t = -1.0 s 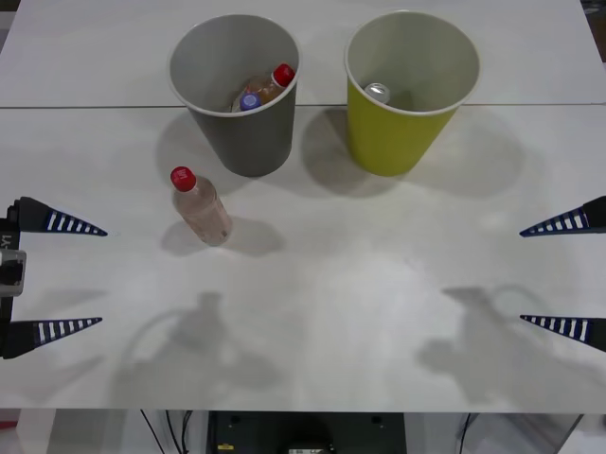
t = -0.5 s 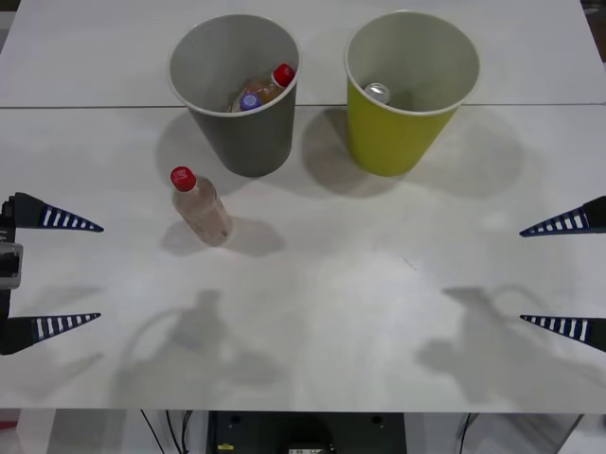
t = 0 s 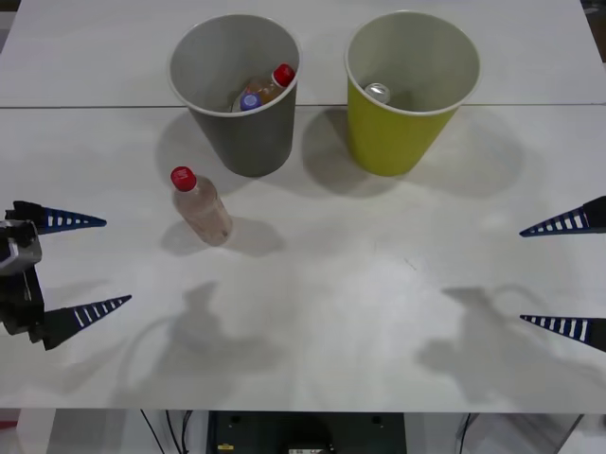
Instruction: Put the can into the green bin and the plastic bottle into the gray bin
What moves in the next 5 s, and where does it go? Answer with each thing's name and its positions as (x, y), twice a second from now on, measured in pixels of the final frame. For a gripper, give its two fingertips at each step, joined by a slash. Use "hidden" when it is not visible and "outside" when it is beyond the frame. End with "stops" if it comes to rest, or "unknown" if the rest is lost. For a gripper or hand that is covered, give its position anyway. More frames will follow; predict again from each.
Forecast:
plastic bottle with red cap and pink label: (202, 208) (202, 208) (202, 208) (202, 208) (202, 208) (202, 208) (202, 208) (203, 201) (193, 194) (151, 189) (108, 179)
robot's left gripper: (126, 296)/(102, 229) (153, 275)/(112, 220) (180, 260)/(128, 221) (204, 246)/(151, 217) (214, 227)/(161, 204) (225, 208)/(172, 189) (236, 198)/(184, 181) (221, 192)/(205, 187) (207, 191)/(195, 187) (176, 196)/(166, 189) (124, 193)/(115, 186)

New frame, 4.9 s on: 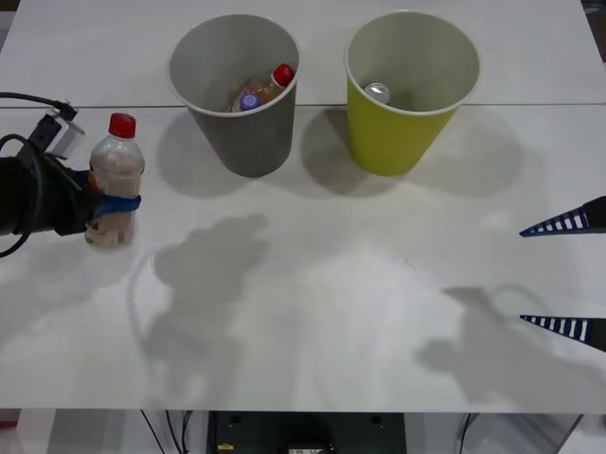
plastic bottle with red cap and pink label: (115, 184) (74, 139) (98, 61) (137, 41) (177, 21) (211, 12) (221, 46) (227, 69) stops
robot's left gripper: (131, 195)/(122, 187) (93, 154)/(85, 144) (117, 72)/(110, 63) (191, 15)/(182, 6) (222, 5)/outside (236, 12)/outside (194, 31)/outside (123, 95)/(94, 49) (69, 174)/(50, 113) (50, 252)/(43, 177) (37, 305)/(42, 225)

